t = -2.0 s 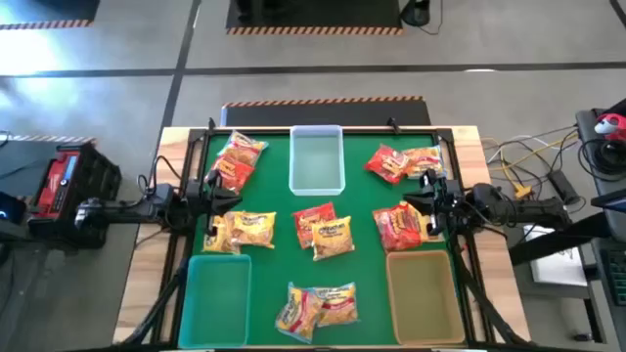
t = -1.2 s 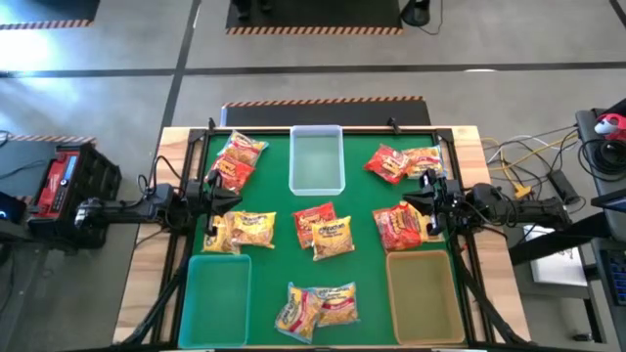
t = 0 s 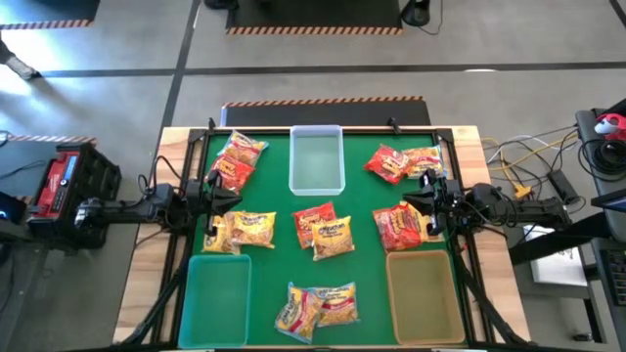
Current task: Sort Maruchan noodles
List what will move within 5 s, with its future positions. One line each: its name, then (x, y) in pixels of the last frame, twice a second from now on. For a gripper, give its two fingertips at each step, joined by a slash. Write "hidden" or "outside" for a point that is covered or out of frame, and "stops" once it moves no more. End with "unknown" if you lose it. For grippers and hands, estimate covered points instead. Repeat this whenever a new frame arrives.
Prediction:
robot's left gripper: (243, 199)/(243, 199) (243, 199)/(243, 199) (243, 199)/(243, 199) (242, 198)/(242, 198) (231, 174)/(231, 174) (244, 181)/(244, 181) (250, 198)/(250, 198) (248, 213)/(248, 213) (248, 222)/(248, 222) (250, 221)/(250, 224) (274, 202)/(275, 206)

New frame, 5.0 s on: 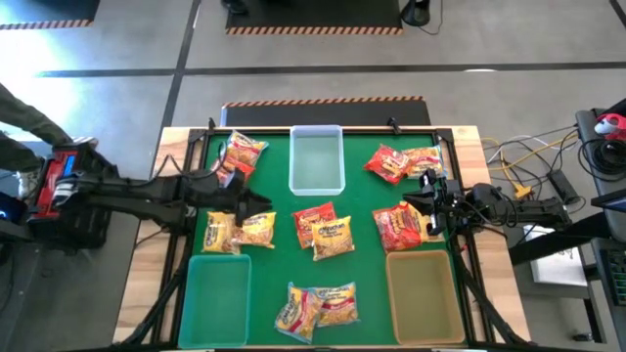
robot's left gripper: (274, 202)/(275, 206) (289, 206)/(291, 206) (287, 199)/(288, 200) (299, 213)/(302, 214) (312, 225)/(315, 226) (320, 230)/(324, 232) (306, 227)/(311, 228) (313, 233)/(318, 235) (319, 234)/(323, 236) stops
robot's right gripper: (397, 200)/(396, 199) (397, 200)/(396, 199) (397, 200)/(397, 199) (397, 200)/(396, 199) (397, 200)/(396, 199) (397, 196)/(396, 195) (402, 175)/(402, 175) (399, 181)/(398, 181) (394, 183)/(393, 184) (382, 193)/(384, 193) (362, 219)/(365, 217)

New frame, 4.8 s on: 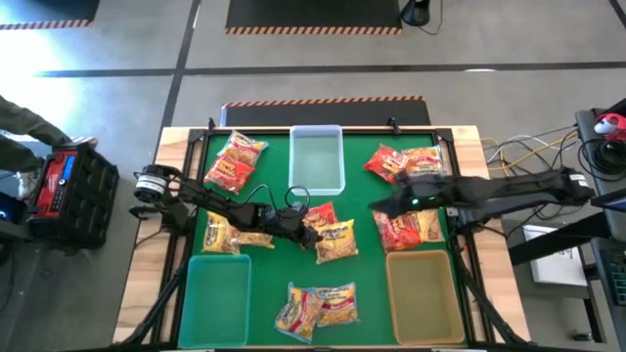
yellow Maruchan noodle packet: (335, 241) (336, 242) (336, 243) (335, 243) (334, 243) (333, 243) (332, 243) (332, 242) (332, 236) (332, 227) (333, 211)
robot's left gripper: (318, 237)/(323, 239) (320, 237)/(324, 240) (320, 239)/(324, 242) (320, 239)/(324, 241) (319, 238)/(324, 241) (314, 240)/(322, 245) (322, 242)/(329, 247) (325, 242)/(328, 244) (327, 239)/(329, 241) (327, 223)/(330, 224) (328, 209)/(330, 210)
robot's right gripper: (368, 208)/(371, 206) (356, 233)/(361, 230) (355, 243)/(360, 239) (349, 248)/(354, 244) (345, 249)/(349, 245) (344, 249)/(349, 245) (341, 247)/(345, 244) (341, 248)/(345, 245) (342, 244)/(346, 241) (343, 231)/(348, 227) (342, 219)/(348, 214)

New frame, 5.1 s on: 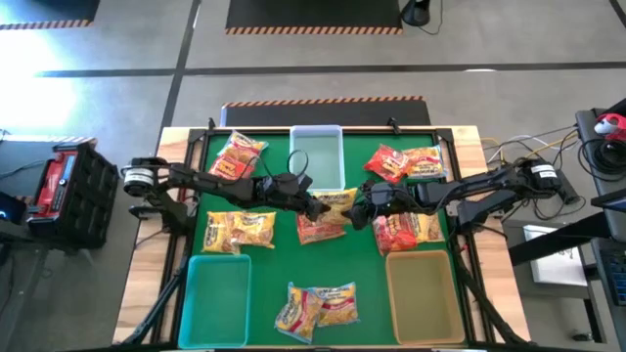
yellow Maruchan noodle packet: (334, 206) (331, 181) (319, 155) (318, 136) (323, 128) (323, 130) (318, 137) (313, 143) stops
robot's left gripper: (328, 203)/(330, 205) (323, 176)/(325, 177) (312, 155)/(315, 156) (309, 133)/(312, 135) (317, 124)/(320, 125) (313, 124)/(317, 126) (303, 125)/(311, 129) (300, 113)/(308, 118) (309, 124)/(316, 129) (317, 140)/(322, 147) (303, 160)/(308, 165)
robot's right gripper: (341, 213)/(347, 209) (337, 189)/(343, 186) (336, 163)/(342, 161) (337, 163)/(343, 161) (337, 163)/(343, 161) (337, 163)/(343, 161) (337, 167)/(342, 165) (349, 173)/(355, 172) (374, 198)/(382, 198) (389, 222)/(398, 221) (404, 230)/(415, 228)

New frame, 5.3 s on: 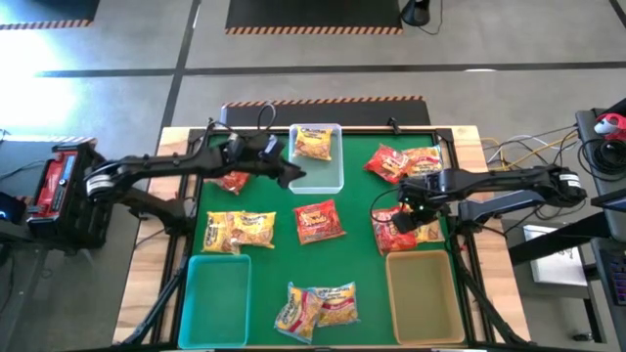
red Maruchan noodle packet: (393, 231) (391, 230) (376, 227) (371, 225) (367, 225) stops
red Snack Noodle packet: (318, 222) (318, 222) (318, 222) (318, 222) (318, 222) (318, 222) (318, 222) (316, 221) (315, 220) (311, 219) (306, 217)
robot's left gripper: (301, 169)/(306, 173) (301, 171)/(305, 176) (302, 174)/(306, 179) (301, 173)/(305, 178) (301, 173)/(305, 178) (301, 178)/(305, 183) (313, 203)/(317, 208) (340, 224)/(344, 229) (357, 234)/(362, 239) (351, 234)/(356, 238) (343, 229)/(347, 234)
robot's right gripper: (406, 231)/(415, 227) (398, 236)/(406, 234) (379, 232)/(385, 232) (377, 227)/(380, 227) (371, 224)/(371, 224) (377, 225)/(377, 225) (377, 233)/(381, 232) (380, 233)/(385, 232) (387, 234)/(391, 232) (391, 232)/(396, 230) (384, 230)/(389, 229)

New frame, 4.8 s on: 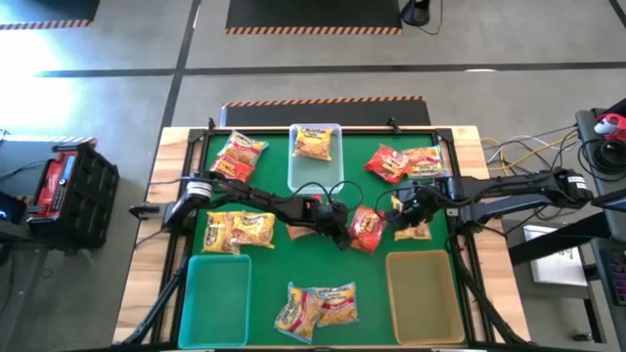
red Maruchan noodle packet: (367, 229) (366, 230) (365, 232) (366, 233) (367, 232) (366, 232) (366, 232) (365, 233) (369, 238) (383, 255) (401, 278)
robot's right gripper: (388, 230)/(392, 229) (380, 227)/(388, 227) (377, 234)/(385, 234) (378, 240)/(385, 241) (374, 236)/(382, 238) (360, 231)/(367, 233) (360, 231)/(364, 232) (366, 235)/(368, 235) (372, 233)/(372, 233) (384, 255)/(384, 255) (421, 276)/(421, 276)

